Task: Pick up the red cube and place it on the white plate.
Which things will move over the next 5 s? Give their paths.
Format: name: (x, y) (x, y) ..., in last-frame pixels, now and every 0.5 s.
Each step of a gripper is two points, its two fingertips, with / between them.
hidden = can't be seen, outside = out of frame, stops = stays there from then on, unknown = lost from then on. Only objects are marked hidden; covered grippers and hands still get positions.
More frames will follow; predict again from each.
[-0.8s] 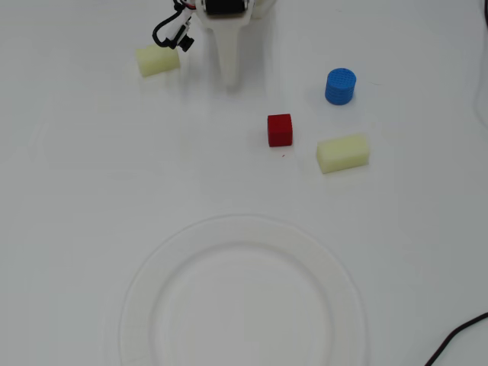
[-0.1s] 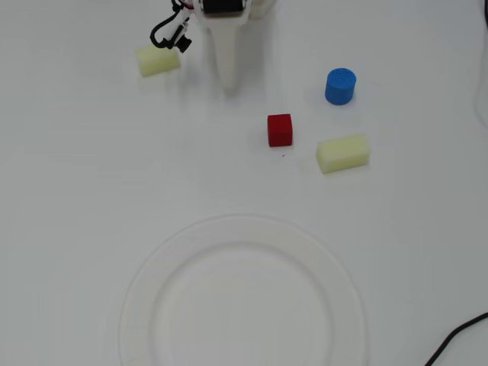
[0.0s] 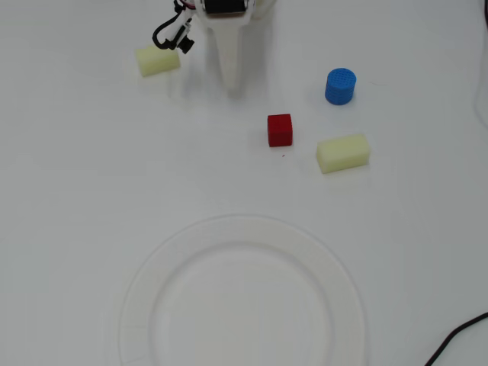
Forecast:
red cube: (280, 130) (280, 130) (280, 130) (280, 130) (274, 110) (260, 108) (247, 177) (255, 223) (248, 304) (237, 350) (237, 350)
white robot gripper: (231, 89)/(233, 90) (274, 84)/(275, 85) (278, 129)/(277, 111) (280, 152)/(278, 127) (273, 126)/(273, 110) (257, 123)/(262, 109) (242, 192)/(251, 174) (251, 240)/(259, 218) (253, 232)/(263, 217) (248, 145)/(255, 144) (234, 74)/(238, 86)

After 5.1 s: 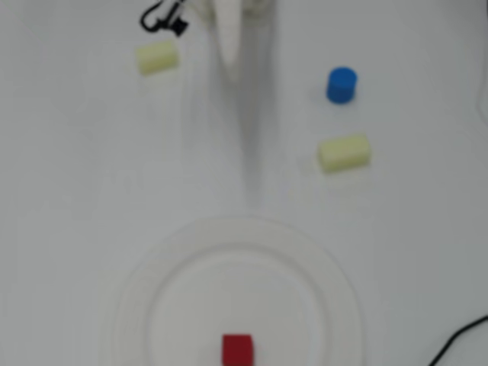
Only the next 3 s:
white robot gripper: (230, 66)/(234, 81) (227, 95)/(230, 95) (234, 90)/(235, 91) stops

